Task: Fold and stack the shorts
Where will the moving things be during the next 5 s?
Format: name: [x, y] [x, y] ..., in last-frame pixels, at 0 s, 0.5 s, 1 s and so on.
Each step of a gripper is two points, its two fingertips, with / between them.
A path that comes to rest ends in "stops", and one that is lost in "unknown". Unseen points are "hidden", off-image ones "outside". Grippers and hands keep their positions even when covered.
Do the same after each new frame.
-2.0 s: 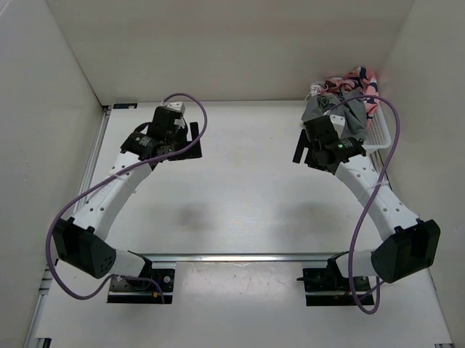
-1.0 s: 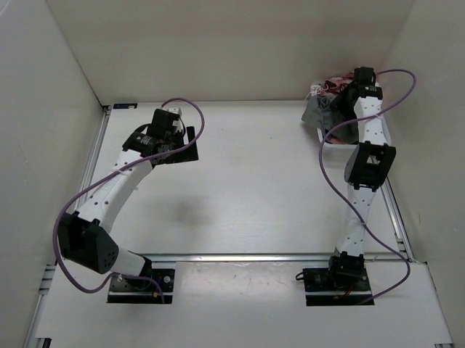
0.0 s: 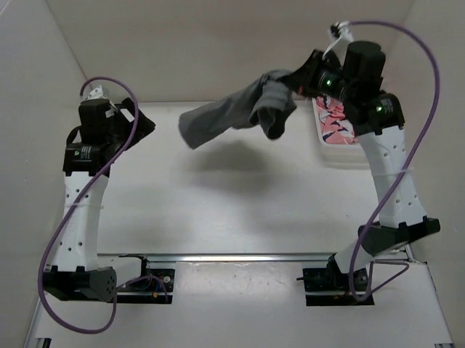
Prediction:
gray shorts: [242, 109] [225, 189] [224, 188] [219, 181] [236, 125] [234, 178] [234, 183] [234, 183] [234, 182] [234, 181] [237, 178]
robot's left gripper: [133, 138]/[154, 123] [157, 182]/[174, 171] [161, 231]/[178, 213] [171, 209]/[172, 209] [147, 134]/[147, 134] [152, 189]/[167, 176] [148, 219]/[163, 205] [157, 212]/[157, 211] [156, 208]/[157, 208] [155, 205]/[155, 204] [153, 200]/[153, 199]
robot's right gripper: [283, 80]/[283, 80] [298, 164]/[302, 166] [262, 219]/[283, 224] [263, 191]/[263, 191] [290, 128]/[291, 128] [292, 173]/[310, 182] [279, 217]/[292, 231] [267, 216]/[275, 233] [265, 220]/[272, 238] [274, 218]/[274, 218] [285, 217]/[285, 217]

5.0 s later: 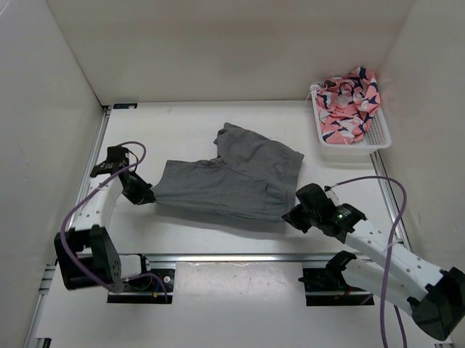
gray shorts: [237, 178] [241, 172] [213, 168] [204, 186] [224, 182] [226, 177] [226, 176] [224, 176] [217, 178] stops
robot's left gripper: [153, 200]/[153, 200] [151, 177]/[151, 177] [114, 122]/[114, 121] [92, 125]/[93, 124] [141, 113]/[158, 100] [157, 158]/[169, 152] [188, 207]/[204, 203] [192, 203]/[192, 203] [137, 188]/[156, 175] [160, 227]/[178, 213] [176, 235]/[176, 234]
robot's right gripper: [285, 217]/[285, 217] [290, 193]/[290, 193] [302, 146]/[302, 146] [314, 153]/[314, 153] [274, 118]/[295, 125] [284, 153]/[303, 162] [284, 190]/[298, 202] [284, 193]/[284, 193] [281, 194]/[281, 195] [279, 194]/[288, 201] [283, 198]/[283, 198]

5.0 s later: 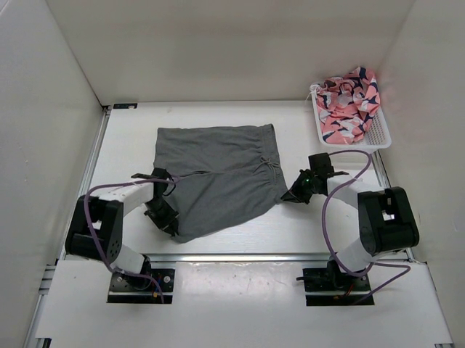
gray shorts: [217, 178] [222, 180] [222, 180] [223, 179] [226, 173] [225, 157] [227, 152] [227, 152] [227, 152] [228, 170] [230, 194]
robot's left gripper: [176, 234]/[176, 234] [161, 230]/[178, 215] [162, 247]/[179, 231] [172, 232]/[172, 232] [167, 210]/[167, 210] [167, 146]/[167, 146] [167, 136]/[183, 122] [160, 165]/[178, 153] [173, 170]/[174, 170] [167, 181]/[168, 181] [156, 191]/[176, 180]
robot's right gripper: [283, 198]/[283, 198] [286, 207]/[290, 211] [284, 202]/[293, 212] [286, 208]/[288, 210] [294, 202]/[294, 202] [294, 159]/[294, 159] [274, 114]/[290, 126] [280, 146]/[297, 159] [281, 157]/[286, 161] [287, 181]/[287, 181] [291, 199]/[312, 209]

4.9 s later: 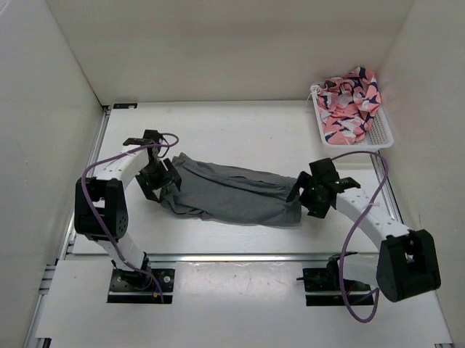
gray shorts: [231, 194] [228, 194] [228, 190] [227, 189] [227, 189] [226, 188] [224, 187] [235, 185] [241, 182] [234, 181] [222, 184]
robot's left gripper: [159, 201]/[178, 190] [182, 159]/[182, 159] [189, 166]/[189, 166] [178, 157]/[178, 157] [157, 177]/[158, 176] [158, 176]/[160, 176] [160, 180]/[161, 179] [164, 189]/[164, 189] [182, 197]/[182, 197] [186, 195]/[186, 195] [186, 195]/[186, 195]
robot's right gripper: [288, 200]/[308, 212] [292, 180]/[292, 180] [286, 178]/[286, 178] [283, 147]/[305, 155] [292, 195]/[307, 211] [285, 188]/[296, 204] [282, 194]/[283, 195] [298, 185]/[299, 186] [302, 170]/[303, 171] [278, 161]/[279, 162] [227, 166]/[229, 166]

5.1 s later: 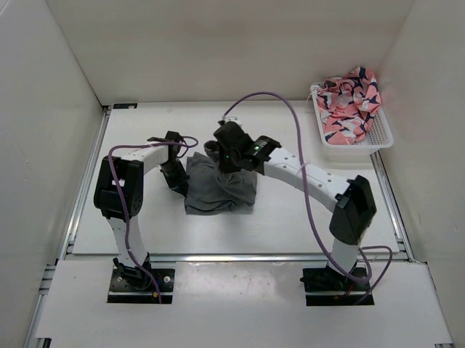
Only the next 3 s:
gray shorts: [219, 184] [218, 184] [219, 183] [218, 183] [209, 182] stops
robot's left gripper: [186, 195]/[186, 195] [163, 188]/[177, 177] [187, 158]/[205, 152] [197, 168]/[198, 168] [168, 164]/[188, 156] [182, 183]/[182, 183] [166, 175]/[185, 170]
robot's right gripper: [221, 167]/[223, 167] [192, 175]/[215, 168] [265, 178]/[279, 180] [277, 179]/[292, 184] [269, 176]/[288, 181] [236, 173]/[236, 173] [229, 165]/[250, 167]

